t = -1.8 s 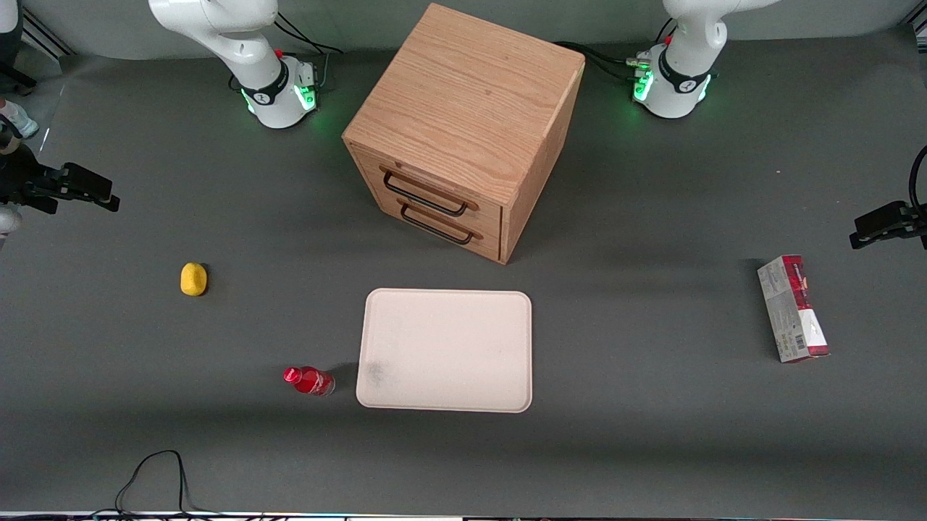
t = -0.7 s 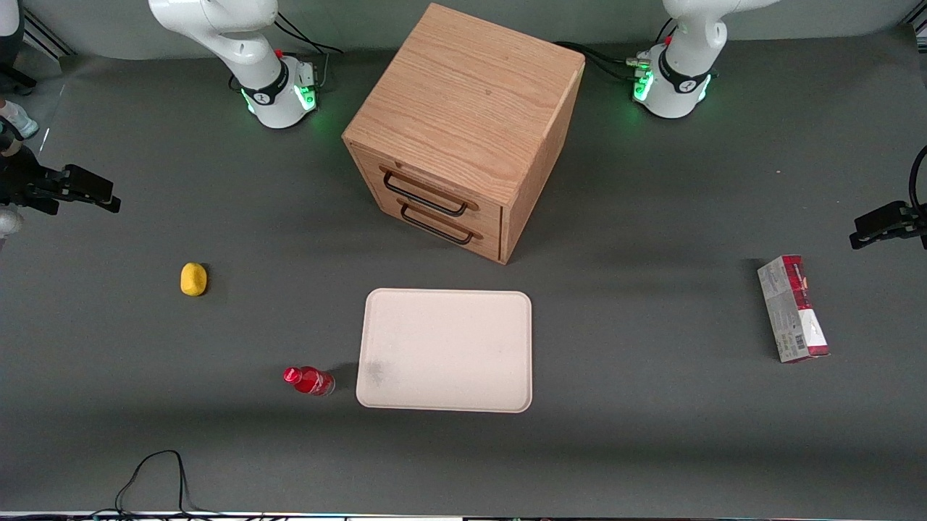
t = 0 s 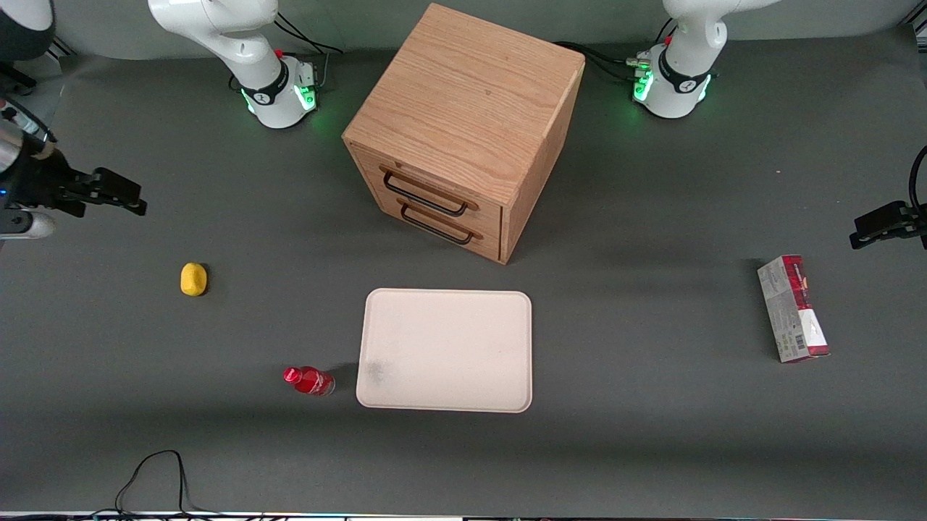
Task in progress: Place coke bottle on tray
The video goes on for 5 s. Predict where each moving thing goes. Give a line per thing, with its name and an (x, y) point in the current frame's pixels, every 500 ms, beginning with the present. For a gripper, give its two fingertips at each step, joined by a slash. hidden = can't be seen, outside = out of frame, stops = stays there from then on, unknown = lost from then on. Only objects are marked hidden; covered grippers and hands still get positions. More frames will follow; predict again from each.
red coke bottle: (310, 381) (310, 381) (310, 381) (310, 381) (310, 381) (310, 381) (310, 381) (310, 381) (310, 381) (305, 377) (296, 355)
gripper: (87, 212)/(143, 210) (156, 228)/(215, 223) (177, 286)/(236, 279) (206, 331)/(262, 323) (242, 372)/(293, 365) (272, 390)/(317, 384) (275, 388)/(320, 382) (276, 385)/(320, 379) (285, 382)/(311, 379) (288, 378)/(303, 376) (255, 354)/(272, 352)

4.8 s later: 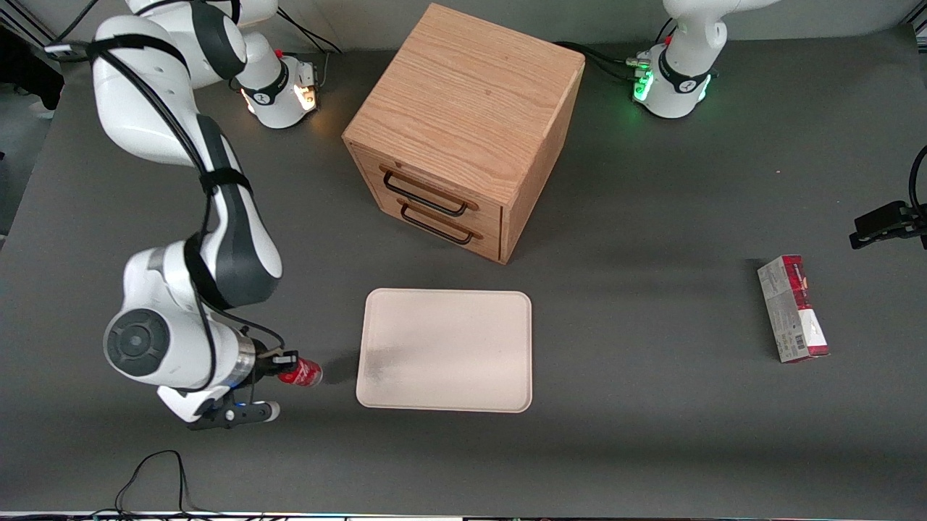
red coke bottle: (297, 372) (294, 333) (291, 294) (296, 271) (332, 305) (362, 344) (372, 355) stops
gripper: (274, 371)/(290, 369) (221, 317)/(240, 315) (186, 261)/(206, 258) (278, 250)/(298, 246) (309, 295)/(328, 292) (343, 341)/(360, 339) (355, 353)/(370, 351) (354, 358)/(375, 355) (332, 348)/(378, 343) (267, 268)/(323, 263) (142, 212)/(200, 209)

